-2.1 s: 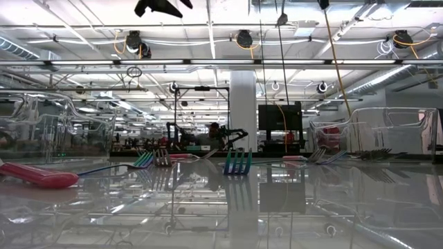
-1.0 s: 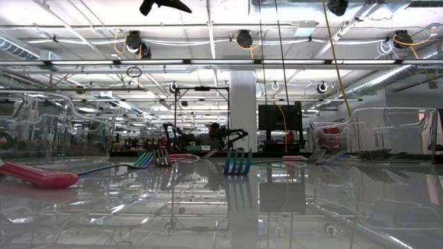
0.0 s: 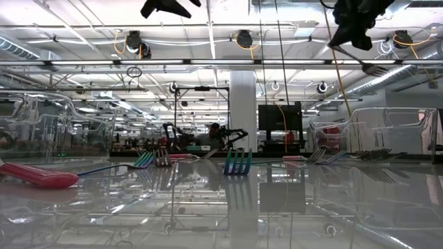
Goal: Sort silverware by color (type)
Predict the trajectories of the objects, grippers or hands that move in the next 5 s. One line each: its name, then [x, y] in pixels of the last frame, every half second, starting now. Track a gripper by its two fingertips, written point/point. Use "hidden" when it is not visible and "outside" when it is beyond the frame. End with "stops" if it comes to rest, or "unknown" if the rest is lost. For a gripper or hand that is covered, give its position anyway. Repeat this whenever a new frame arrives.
silver metal fork: [360, 61] [359, 90] [345, 113] [354, 126] [358, 131] [362, 142] [366, 153] stops
robot's left gripper: [192, 17]/[200, 6] [190, 25]/[199, 16] [189, 27]/[198, 18] [188, 29]/[197, 20] [190, 32]/[200, 23] [190, 32]/[200, 24] [190, 32]/[200, 24] [190, 32]/[200, 24] [190, 32]/[200, 23] [192, 29]/[201, 19] [194, 25]/[203, 13]
robot's right gripper: [328, 46]/[328, 46] [328, 74]/[329, 74] [323, 94]/[323, 94] [327, 104]/[327, 104] [330, 110]/[330, 110] [331, 112]/[333, 114] [331, 112]/[334, 115] [321, 97]/[324, 101] [316, 59]/[318, 65] [305, 29]/[306, 36] [293, 44]/[294, 51]

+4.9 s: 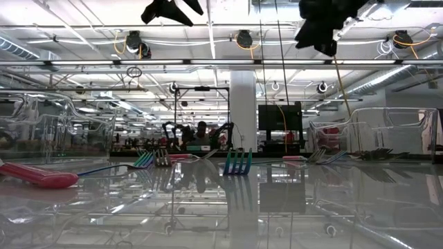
iridescent rainbow fork: [299, 160] [299, 160] [299, 160] [299, 160] [297, 160] [295, 158] [290, 143] [282, 108] [272, 83] [256, 59] [249, 43]
robot's left gripper: [193, 26]/[202, 15] [193, 23]/[202, 12] [191, 25]/[201, 14] [191, 25]/[201, 14] [188, 28]/[197, 18] [188, 29]/[197, 18] [185, 31]/[194, 21] [184, 32]/[194, 21] [191, 26]/[202, 13] [195, 26]/[205, 13] [199, 26]/[207, 13]
robot's right gripper: [296, 37]/[296, 44] [289, 74]/[289, 79] [287, 106]/[284, 112] [289, 144]/[285, 148] [292, 163]/[288, 165] [289, 165]/[289, 165] [282, 146]/[282, 146] [273, 105]/[273, 105] [262, 81]/[262, 81] [245, 50]/[246, 51] [241, 39]/[241, 40]

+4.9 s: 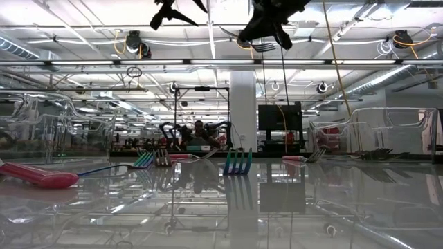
iridescent rainbow fork: [249, 43] [249, 45] [249, 46] [249, 46] [249, 48] [250, 49] [250, 50] [251, 50] [252, 49] [256, 40] [258, 28]
robot's left gripper: [199, 25]/[207, 13] [198, 27]/[207, 15] [221, 33]/[228, 20] [223, 41]/[230, 28] [232, 38]/[239, 25] [231, 40]/[237, 27] [231, 40]/[234, 36] [233, 37]/[233, 37] [234, 36]/[234, 36] [239, 29]/[239, 29] [243, 20]/[243, 20]
robot's right gripper: [240, 38]/[241, 38] [242, 41]/[242, 42] [241, 41]/[242, 41] [241, 41]/[242, 41] [242, 44]/[242, 44] [243, 45]/[243, 46] [244, 46]/[244, 47] [244, 46]/[244, 47] [243, 46]/[245, 47] [240, 40]/[244, 45] [238, 29]/[246, 45]

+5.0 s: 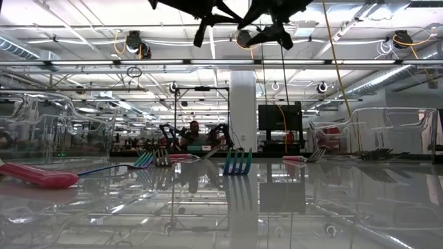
iridescent rainbow fork: [258, 28] [249, 16] [223, 6] [171, 17] [118, 28] [101, 37] [83, 45] [69, 56] [70, 81] [70, 106] [67, 120]
robot's left gripper: [243, 20]/[243, 20] [241, 10]/[241, 10] [226, 4]/[226, 4] outside [144, 17]/[144, 17] [127, 28]/[127, 28] [116, 25]/[116, 25] [94, 42]/[94, 42] [103, 71]/[103, 71] [98, 94]/[98, 94] [97, 98]/[97, 98]
robot's right gripper: [238, 29]/[246, 45] [247, 5]/[254, 24] outside outside outside/[285, 11] [267, 3]/[275, 22] outside/[265, 11] stops

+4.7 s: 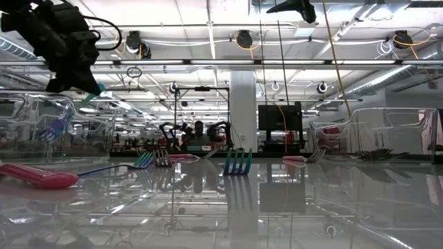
iridescent rainbow fork: [70, 116] [65, 123] [63, 129] [68, 133] [67, 139] [63, 150] [61, 156] stops
robot's left gripper: [100, 94]/[100, 94] [96, 100]/[96, 100] [95, 107]/[96, 107] [98, 116]/[99, 115] [98, 124]/[99, 123] [96, 125]/[100, 123] [97, 124]/[102, 121] [101, 105]/[105, 100] [104, 63]/[107, 58] [108, 29]/[110, 22] [108, 24]/[109, 17]
robot's right gripper: outside/[266, 12] outside/[266, 12] outside/[266, 12] outside/[266, 12] outside/[266, 12] outside/[266, 12] outside/[267, 13] outside/[264, 14] outside/[253, 18] [244, 28]/[262, 48] [225, 36]/[253, 63]

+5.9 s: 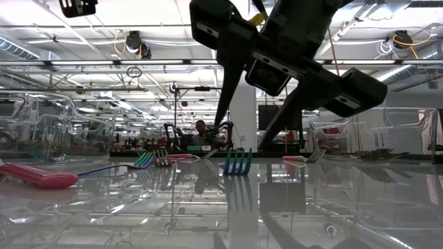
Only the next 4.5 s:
iridescent rainbow fork: [235, 165] [235, 165] [235, 165] [229, 165] [221, 165] [209, 165] [207, 165] [205, 164] [203, 163] [202, 162]
robot's left gripper: [95, 6]/outside [92, 4]/outside [92, 4]/outside [93, 4]/outside [93, 3]/outside [93, 4]/outside [92, 4]/outside [92, 3]/outside [92, 4]/outside outside
robot's right gripper: [221, 107]/[262, 129] [223, 125]/[265, 146] [225, 129]/[265, 150] [192, 142]/[233, 168] [197, 147]/[227, 167] [200, 150]/[220, 164] [192, 145]/[217, 163] [198, 149]/[221, 165] [202, 149]/[225, 165] [212, 156]/[221, 162]

